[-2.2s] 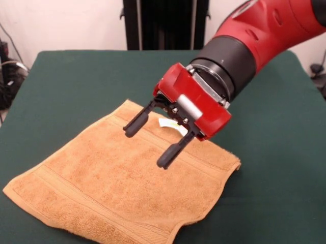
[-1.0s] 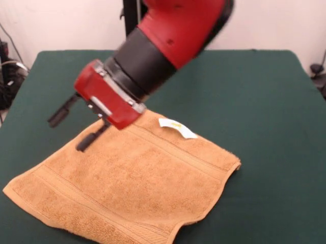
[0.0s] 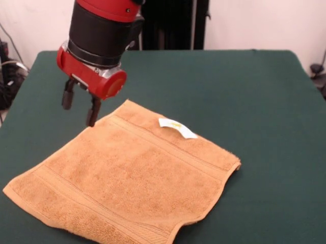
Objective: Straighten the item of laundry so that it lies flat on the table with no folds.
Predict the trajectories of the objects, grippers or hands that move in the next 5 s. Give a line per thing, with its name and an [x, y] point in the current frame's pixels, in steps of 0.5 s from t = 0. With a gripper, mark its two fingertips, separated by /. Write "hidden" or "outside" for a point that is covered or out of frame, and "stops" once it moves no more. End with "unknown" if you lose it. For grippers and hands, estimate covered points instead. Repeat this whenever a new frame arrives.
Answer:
gripper: [86, 125]/[69, 111] [107, 128]/[91, 117] [125, 130]/[109, 120] [133, 131]/[117, 123] [143, 137]/[127, 129] [140, 130]/[125, 123] [143, 129]/[128, 123] [143, 131]/[128, 124] [141, 130]/[128, 124] [141, 129]/[128, 124] [143, 128]/[129, 123]

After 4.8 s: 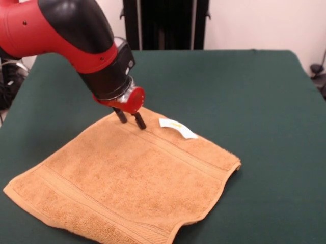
orange towel: [126, 179] [126, 179] [127, 174] [128, 160] [131, 149] [132, 144] [133, 138] [134, 135] stops
gripper: [142, 128]/[129, 123] [143, 128]/[129, 123] [145, 125]/[131, 120] [151, 115]/[136, 111] [157, 101]/[142, 97] [159, 97]/[145, 93] [163, 92]/[148, 89] [170, 71]/[157, 68] [180, 46]/[166, 44] [177, 52]/[162, 50] [175, 72]/[160, 71]

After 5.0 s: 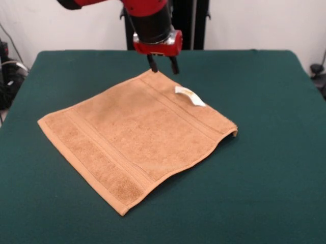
gripper: [175, 73]/[160, 72] [182, 79]/[166, 79] [198, 80]/[181, 83] [215, 95]/[198, 98] [220, 121]/[203, 125] [222, 129]/[205, 132] [222, 130]/[205, 132] [223, 132]/[205, 135] [223, 135]/[204, 136] [222, 137]/[202, 137] [218, 139]/[199, 139]

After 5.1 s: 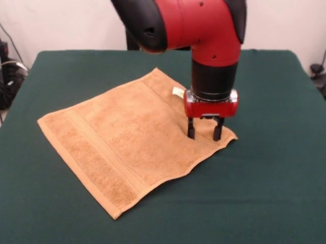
orange towel: [133, 138] [122, 142] [115, 144] stops
gripper: [216, 141]/[197, 141] [191, 156]/[172, 154] [156, 154]/[137, 149] [154, 123]/[144, 119] [207, 99]/[193, 99] [210, 116]/[191, 118] [197, 140]/[175, 140] [169, 157]/[145, 156] [152, 158]/[130, 156] [154, 160]/[134, 159] [167, 164]/[148, 162]

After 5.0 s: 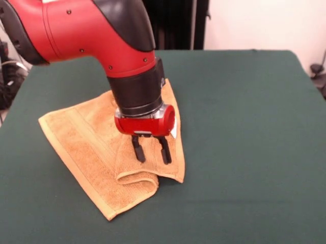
orange towel: [117, 145] [117, 145] [117, 145] [119, 145] [121, 145] [127, 144] [132, 144] [132, 144] [140, 146] [158, 149] [167, 151]
gripper: [167, 164]/[148, 162] [167, 166]/[149, 164] [162, 167]/[148, 164] [164, 167]/[152, 164] [177, 164]/[165, 161] [211, 156]/[197, 154] [229, 152]/[215, 150] [230, 151]/[216, 150] [246, 149]/[231, 148] [273, 151]/[255, 151] [283, 152]/[264, 153]

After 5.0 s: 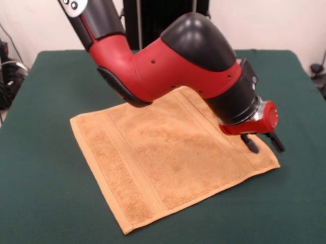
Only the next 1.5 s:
gripper: [283, 152]/[264, 153] [282, 148]/[261, 148] [270, 109]/[247, 108] [246, 75]/[221, 72]

